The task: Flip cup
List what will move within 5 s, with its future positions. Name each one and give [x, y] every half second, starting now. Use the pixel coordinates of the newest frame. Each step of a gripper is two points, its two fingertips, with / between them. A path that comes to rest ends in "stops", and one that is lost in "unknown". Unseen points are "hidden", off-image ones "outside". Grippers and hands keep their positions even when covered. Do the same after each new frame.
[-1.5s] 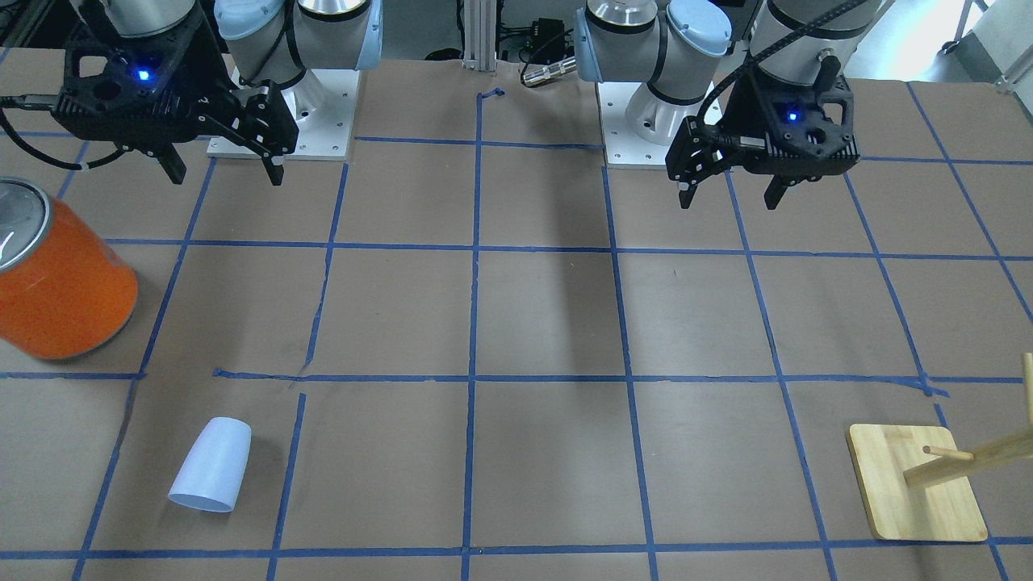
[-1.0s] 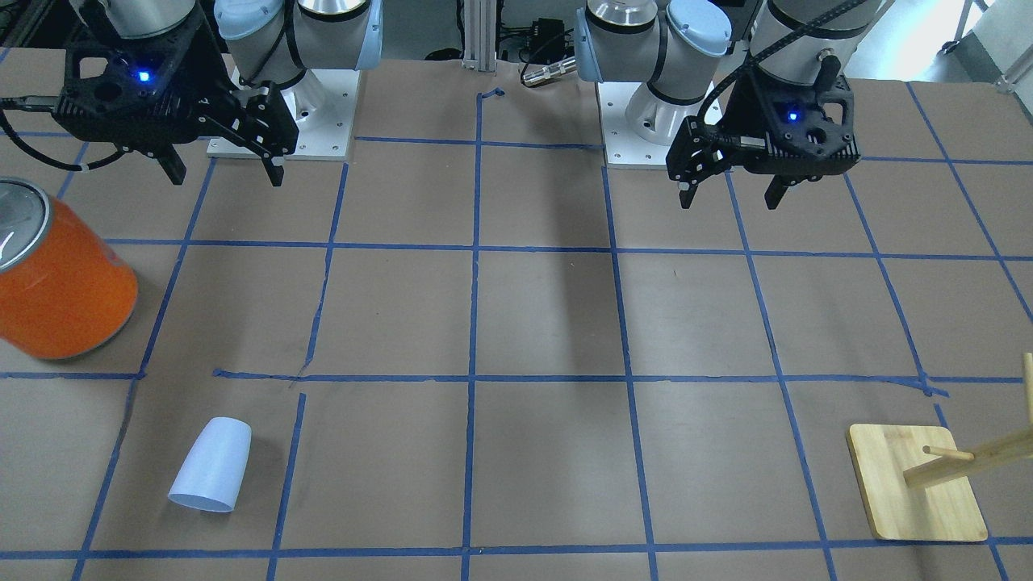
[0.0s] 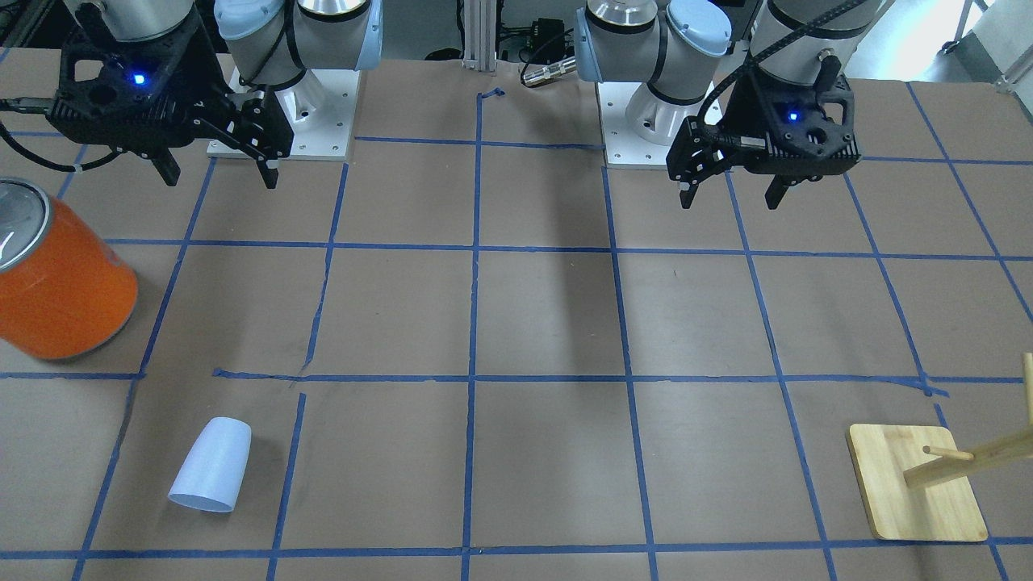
robot's right gripper: [271, 184]/[180, 181] [270, 183]/[179, 180] [267, 190]/[177, 187] [265, 277]/[179, 271] [241, 368]/[164, 352] [232, 413]/[163, 392] [241, 441]/[176, 421] [248, 455]/[185, 436] [243, 464]/[181, 445] [237, 470]/[178, 452] [232, 470]/[175, 466]

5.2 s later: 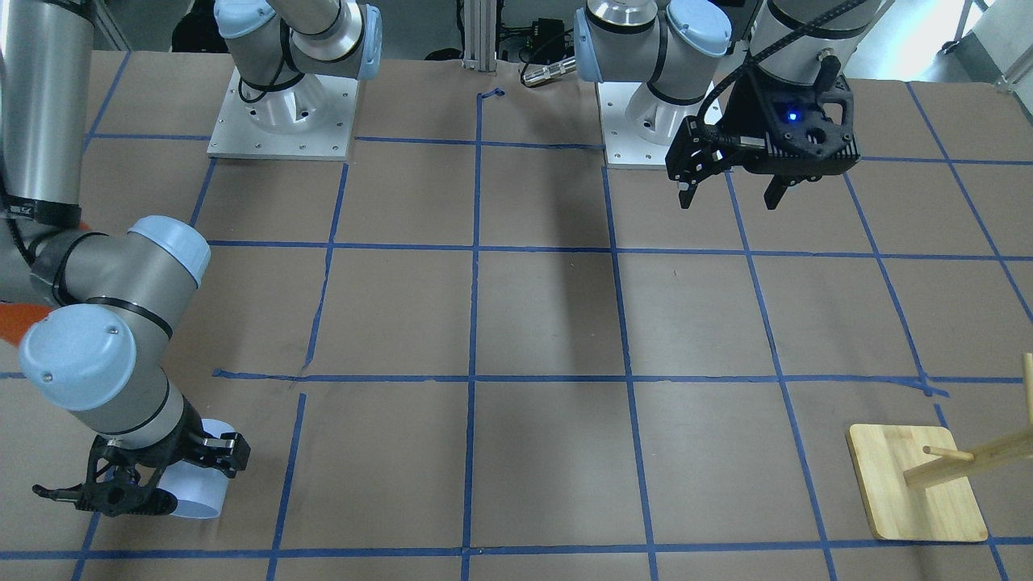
light blue cup: [200, 470] [316, 456] [426, 442] [468, 415] [509, 388] [532, 376] [542, 374] stops
robot's left gripper: [764, 205]/[686, 205] [764, 205]/[686, 205] [764, 205]/[687, 205] [764, 205]/[687, 205] [764, 205]/[687, 205] [764, 205]/[687, 205] [764, 205]/[686, 205] [763, 205]/[685, 205] [766, 207]/[688, 205] [752, 233]/[680, 223] [675, 298]/[620, 278]
robot's right gripper: [246, 464]/[187, 474] [331, 447]/[277, 480] [423, 410]/[387, 453] [484, 376]/[469, 423] [517, 362]/[519, 406] [530, 353]/[537, 395] [534, 352]/[543, 394] [539, 347]/[549, 398] [532, 338]/[529, 391] [461, 331]/[426, 383] [367, 298]/[296, 328]

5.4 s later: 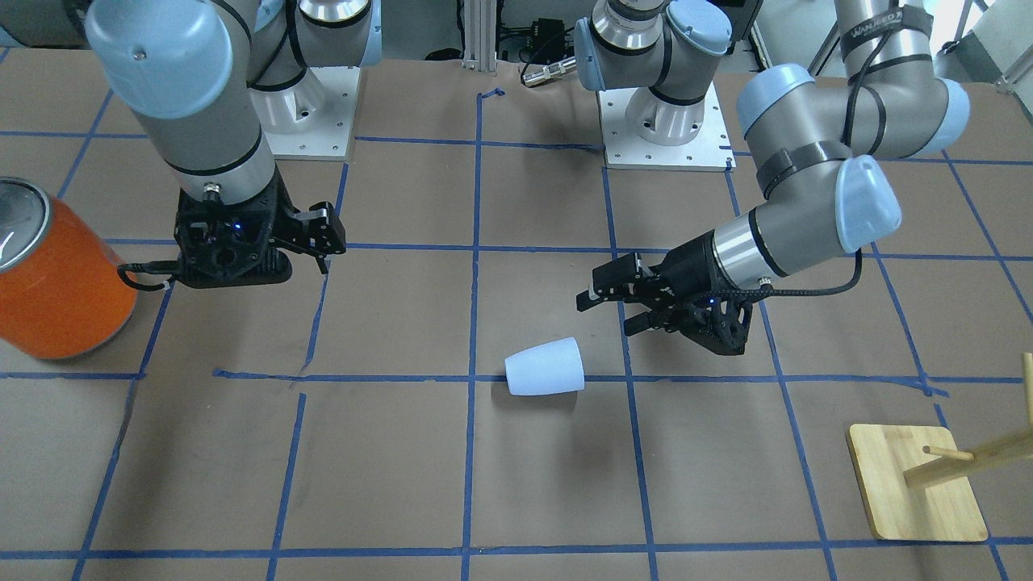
light blue cup: [546, 368] [546, 368] [546, 368] [546, 368] [545, 368] [542, 369] [540, 369] [568, 374] [639, 395] [709, 414] [737, 435]
robot's left gripper: [623, 328]/[580, 306] [600, 357]/[562, 339] [599, 356]/[565, 355] [589, 354]/[558, 359] [576, 361]/[548, 366] [559, 368]/[532, 369] [542, 370]/[530, 370] [532, 365]/[530, 365] [609, 393]/[607, 393] [697, 407]/[693, 407] [724, 442]/[720, 442]
robot's right gripper: [322, 268]/[243, 274] [293, 227]/[211, 220] [257, 171]/[169, 159] [274, 186]/[194, 174] [309, 203]/[241, 194] [318, 208]/[254, 200] [325, 206]/[263, 198] [305, 240]/[237, 231] [289, 233]/[215, 222] [272, 208]/[193, 196] [238, 189]/[150, 178]

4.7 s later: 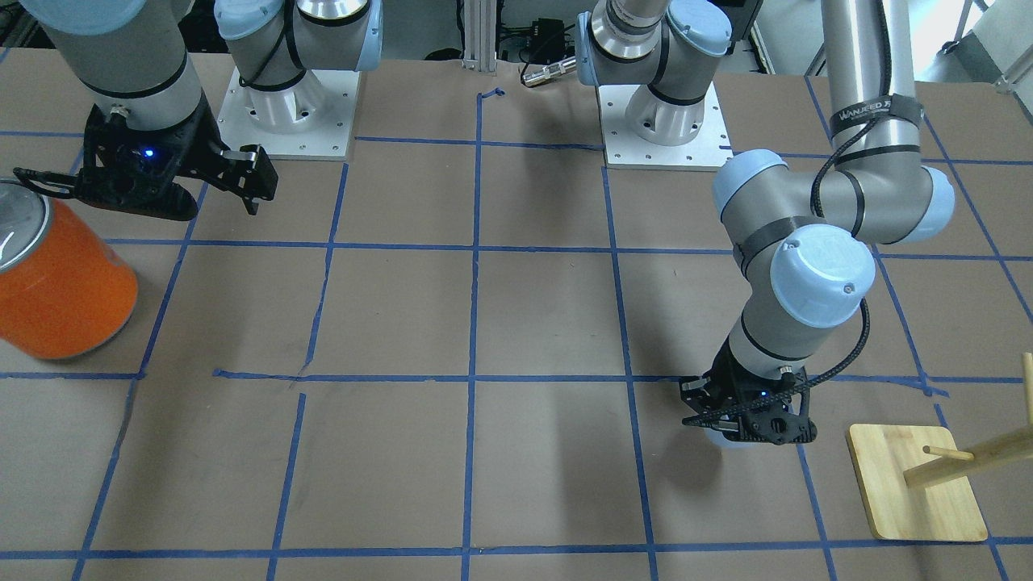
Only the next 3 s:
light blue cup: [734, 421] [739, 442] [743, 462] stops
robot's left gripper: [712, 416]/[709, 416] [726, 456]/[722, 456] [721, 464]/[716, 464] [750, 438]/[695, 433] [762, 310]/[688, 305] [760, 216]/[679, 210] [761, 206]/[678, 200]
robot's right gripper: [256, 207]/[173, 194] [232, 175]/[142, 164] [243, 145]/[149, 135] [281, 177]/[191, 174] [252, 199]/[168, 198] [228, 190]/[141, 183] [274, 188]/[185, 184]

